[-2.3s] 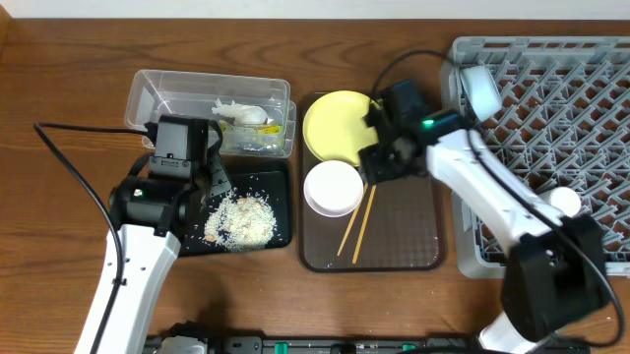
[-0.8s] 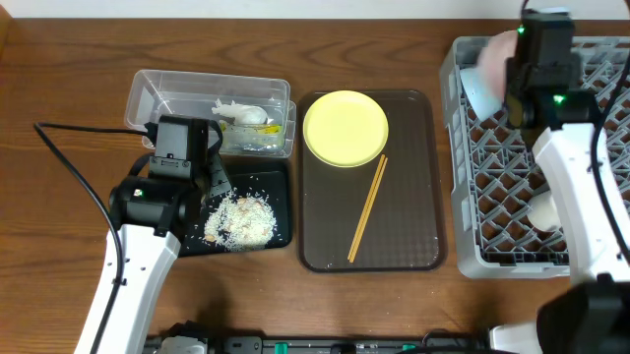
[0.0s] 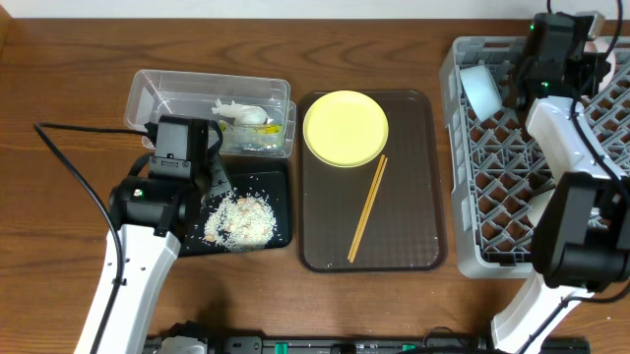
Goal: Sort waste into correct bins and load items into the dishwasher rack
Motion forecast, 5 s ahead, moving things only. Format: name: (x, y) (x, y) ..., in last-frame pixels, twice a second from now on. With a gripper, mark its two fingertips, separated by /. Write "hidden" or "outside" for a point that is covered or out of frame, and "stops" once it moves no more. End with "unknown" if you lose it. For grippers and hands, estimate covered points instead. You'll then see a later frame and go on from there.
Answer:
pink bowl: (595, 65) (567, 75) (534, 91) (530, 91) (530, 91) (530, 91) hidden (530, 91) stops
yellow plate: (345, 129) (345, 129) (345, 129) (345, 129) (345, 129) (343, 129) (445, 83) (526, 126) (521, 141) stops
robot's right gripper: (608, 67)/(608, 67) (575, 80)/(575, 80) (522, 109)/(546, 107) (411, 108)/(436, 107) (381, 135)/(400, 138) (383, 131)/(383, 131) (503, 75)/(503, 75) (601, 112)/(601, 112) (563, 124)/(573, 124) (499, 108)/(538, 110) (382, 179)/(411, 178)

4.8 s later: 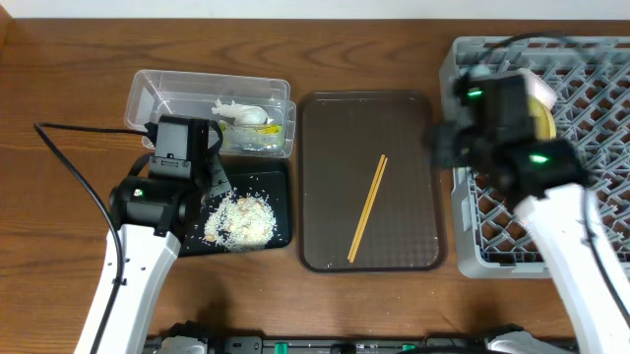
wooden chopstick: (369, 209) (369, 209) (369, 209) (374, 213) (391, 208) (414, 196) (479, 170) (480, 180) (479, 200) stops
wooden chopstick: (366, 206) (366, 206) (366, 206) (366, 206) (366, 206) (366, 206) (366, 206) (366, 206) (366, 206) (366, 206) (394, 194)
robot's right gripper: (422, 137)/(457, 136) (370, 198)/(397, 198) (368, 204)/(395, 205) (371, 207)/(398, 208) (382, 210)/(390, 210) (404, 202)/(404, 202) (482, 157)/(482, 157) (479, 154)/(500, 156) (407, 155)/(432, 154) (363, 202)/(383, 200) (396, 183)/(396, 183)

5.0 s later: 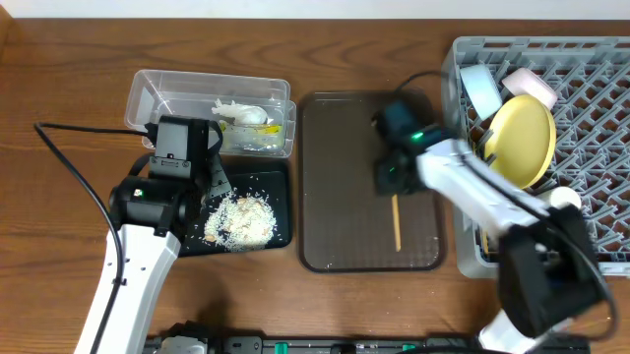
wooden chopstick: (394, 194) (485, 155) (483, 167) (480, 178) (477, 190) stops
robot's left gripper: (185, 179)/(214, 168) (185, 179)/(214, 168) (180, 181)/(219, 166) (181, 179)/(225, 170) (179, 206)/(230, 203) (173, 209)/(226, 205) (173, 209)/(226, 205) (174, 209)/(228, 205) (174, 209)/(228, 205) (174, 209)/(228, 205) (171, 216)/(224, 213)
robot's right gripper: (396, 183)/(396, 183) (488, 141)/(488, 141) (475, 148)/(500, 149) (478, 123)/(513, 127) (477, 180)/(533, 186) (473, 241)/(527, 247) (478, 223)/(534, 226) (471, 195)/(528, 192) (459, 203)/(514, 198) stops

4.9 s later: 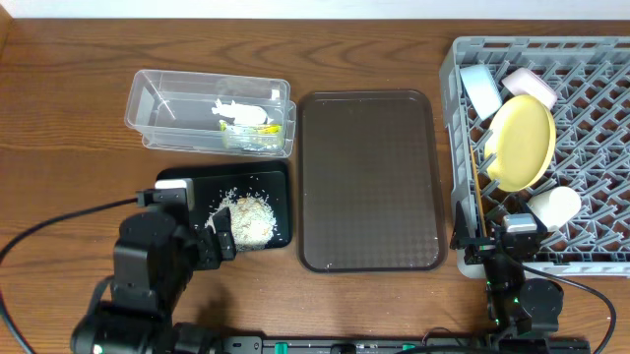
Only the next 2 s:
robot's left gripper: (172, 214)/(226, 212) (184, 208)/(231, 206) (185, 202)/(232, 201) stops

